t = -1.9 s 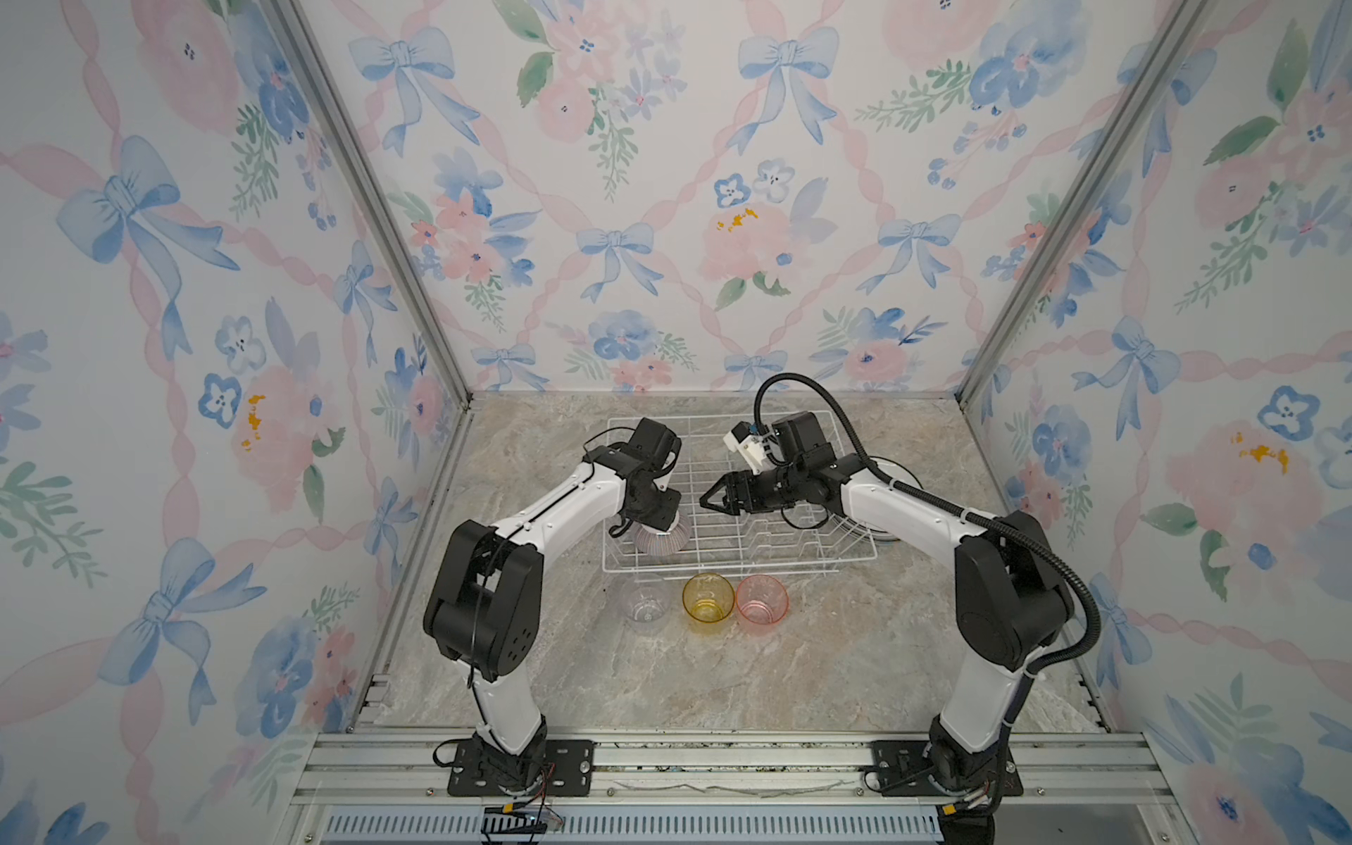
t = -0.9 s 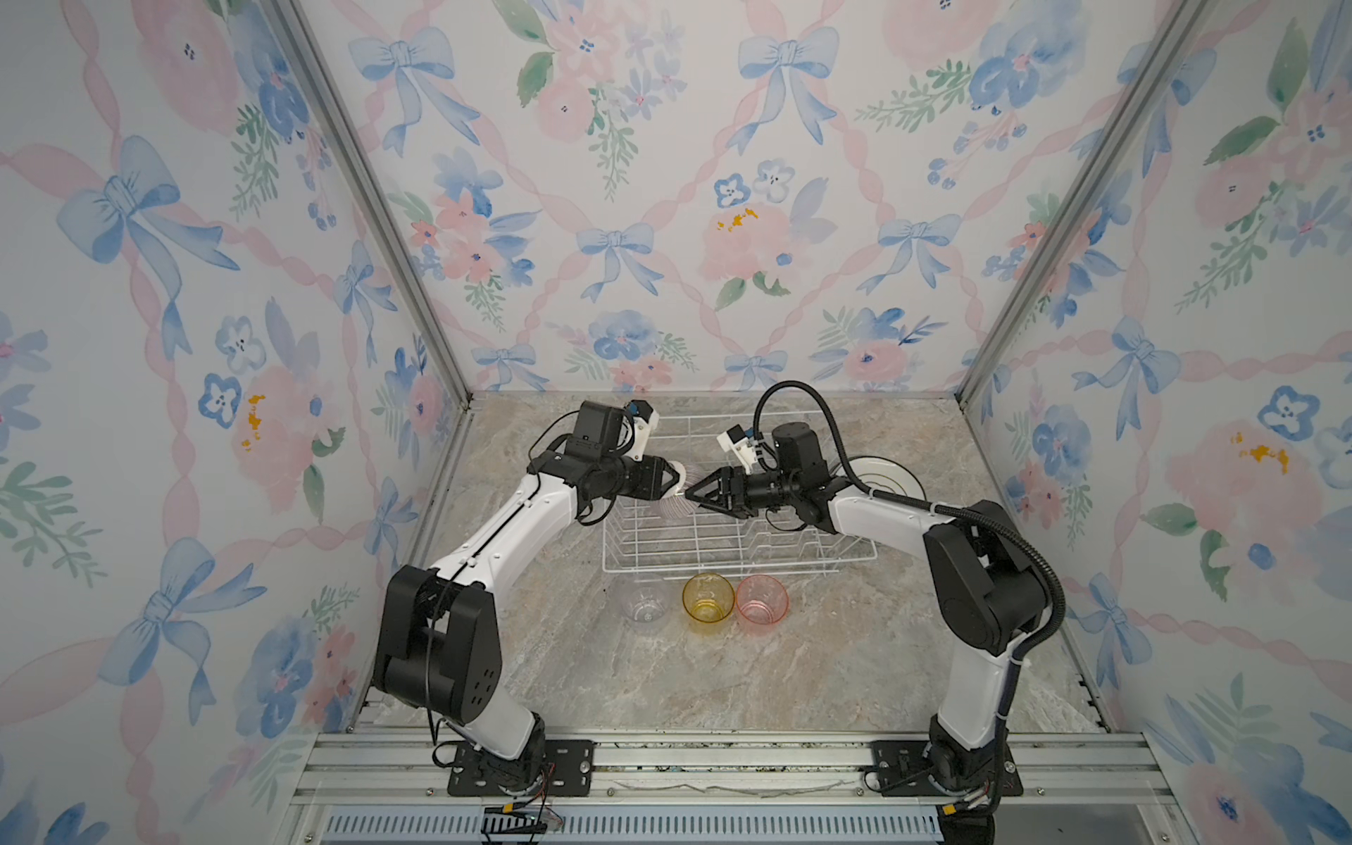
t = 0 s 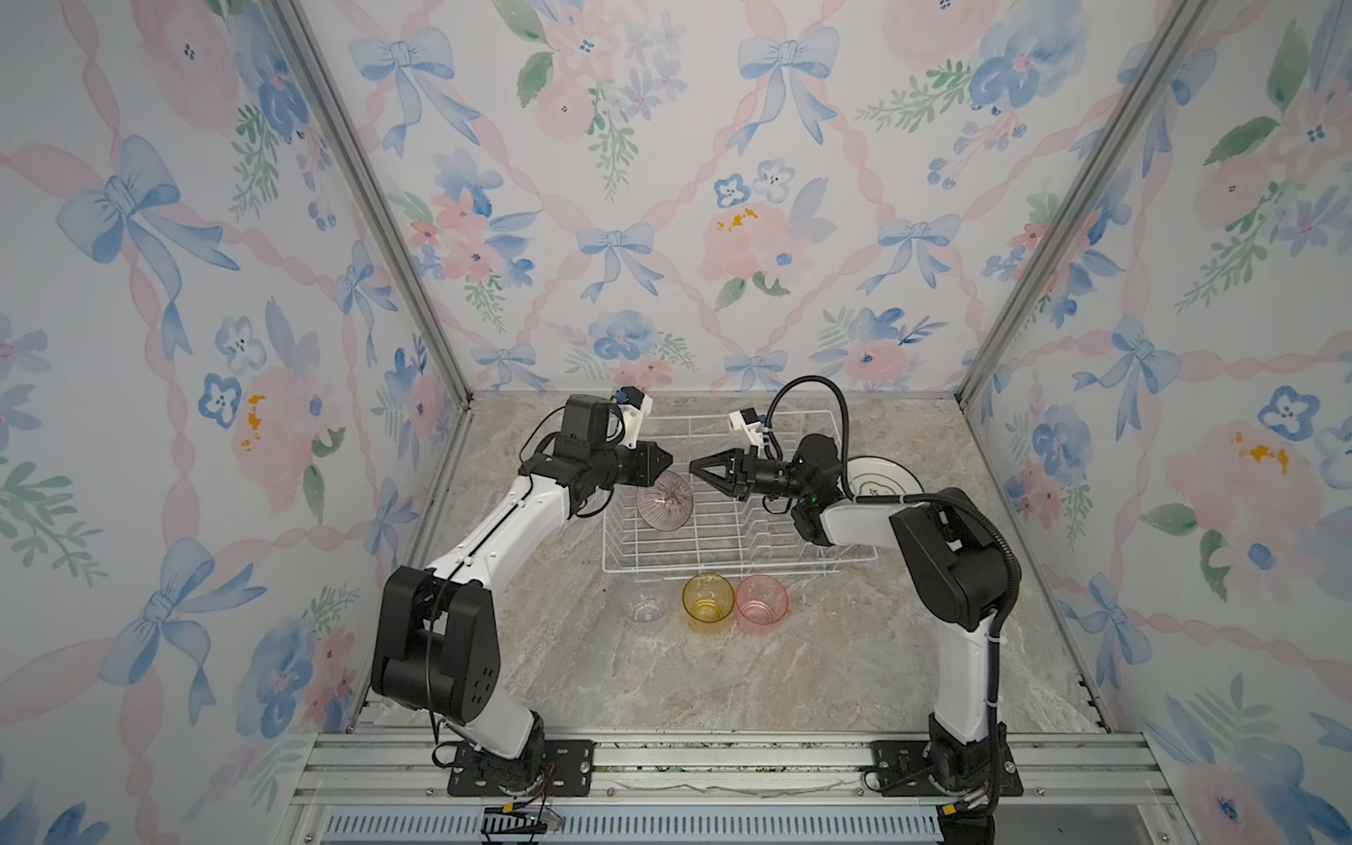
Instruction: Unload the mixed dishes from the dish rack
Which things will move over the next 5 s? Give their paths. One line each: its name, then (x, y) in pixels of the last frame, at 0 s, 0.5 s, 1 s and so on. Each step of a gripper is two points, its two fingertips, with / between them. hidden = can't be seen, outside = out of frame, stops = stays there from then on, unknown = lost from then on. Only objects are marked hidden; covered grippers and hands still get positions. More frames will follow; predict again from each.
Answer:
purple-pink patterned glass bowl: (665, 501) (644, 503) (644, 503) (644, 503) (644, 503) (644, 503) (644, 501) (644, 499) (663, 475) (695, 435) (805, 526)
robot's left gripper: (665, 459)/(671, 459) (666, 456)/(670, 456) (656, 455)/(665, 457) (631, 450)/(646, 451) (623, 454)/(639, 455) (613, 460)/(629, 460) stops
robot's right gripper: (691, 465)/(690, 468) (689, 456)/(691, 457) (694, 498)/(708, 491) (683, 498)/(701, 488) (669, 500)/(689, 489) (662, 492)/(679, 483) (662, 492)/(671, 487) (664, 490)/(666, 489) (671, 484)/(673, 483) (716, 429)/(718, 428) (831, 515)/(834, 514)

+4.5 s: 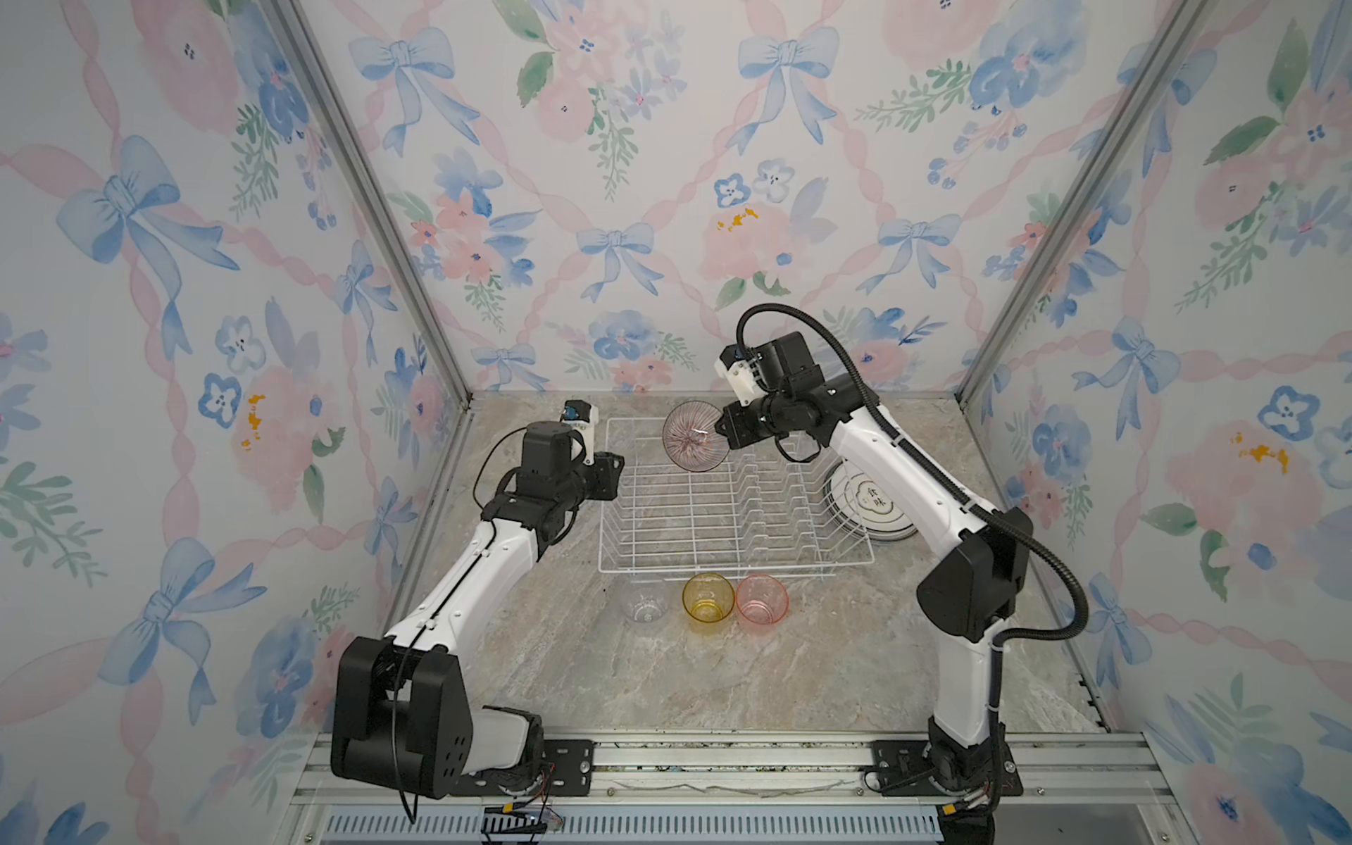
purple-pink patterned glass bowl: (695, 435) (805, 526) (832, 594) (835, 616) (827, 611) stops
robot's left gripper: (605, 460)/(622, 461) (606, 463)/(623, 464) (606, 461)/(623, 462) (606, 462)/(623, 462) (606, 462)/(623, 462) (606, 462)/(623, 463) (603, 469)/(621, 469) (596, 484)/(617, 484) (596, 495)/(617, 495) (591, 486)/(612, 487) (583, 479)/(604, 479)
robot's right gripper: (716, 429)/(718, 428) (831, 515)/(834, 514) (877, 606)/(880, 606) (865, 621)/(868, 621) (850, 612)/(853, 612) (843, 612)/(850, 613) (836, 608)/(864, 613) (849, 589)/(883, 593) (868, 555)/(907, 558) stops

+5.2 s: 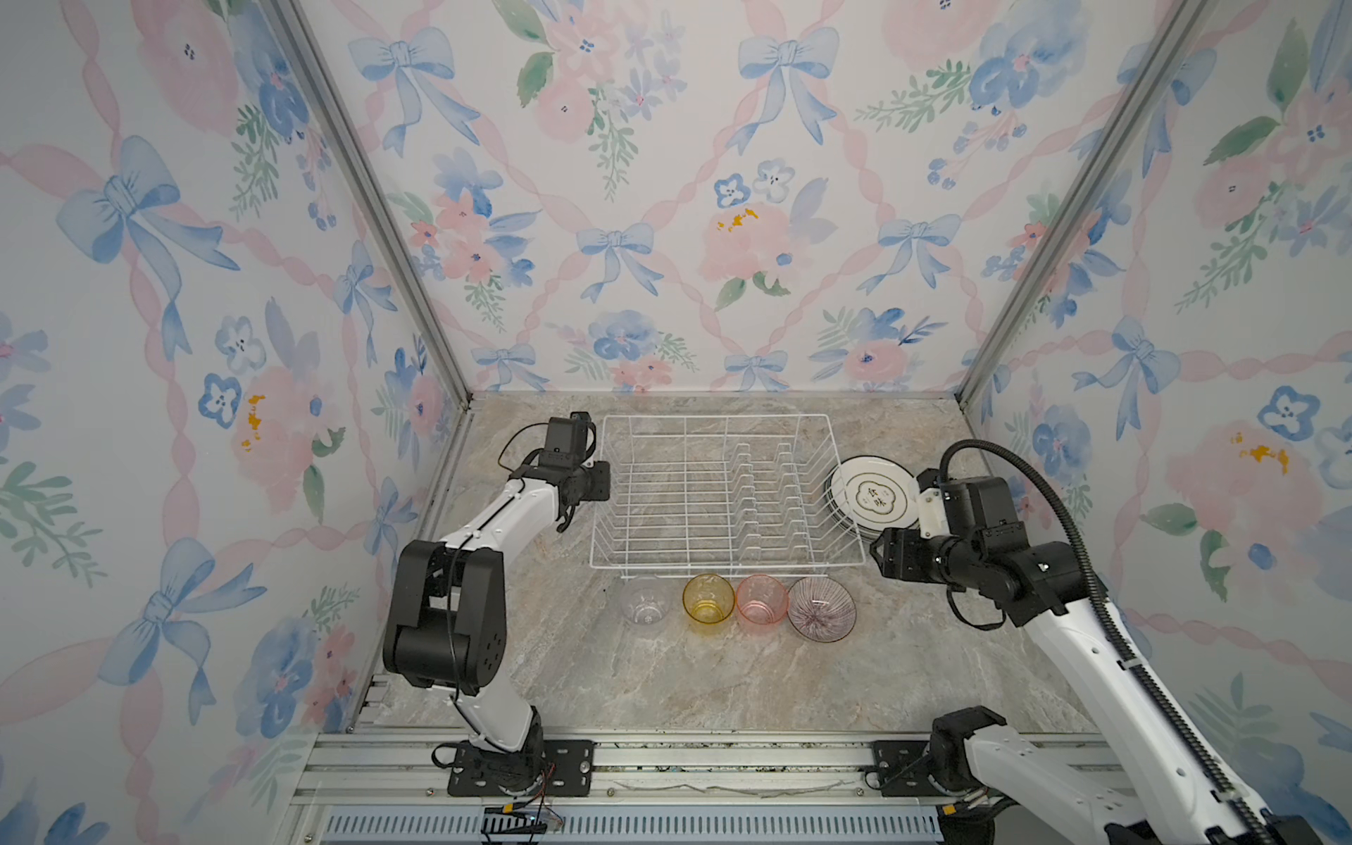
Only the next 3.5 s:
robot's left gripper: (581, 478)/(605, 479) (571, 445)/(607, 446) (516, 457)/(570, 449) (510, 494)/(562, 488) (519, 517)/(571, 513) stops
robot's right gripper: (873, 548)/(914, 552) (871, 526)/(925, 532) (922, 439)/(972, 458) (911, 451)/(956, 470) (890, 473)/(936, 487) (882, 482)/(932, 490) (881, 510)/(934, 514) (871, 505)/(923, 508)

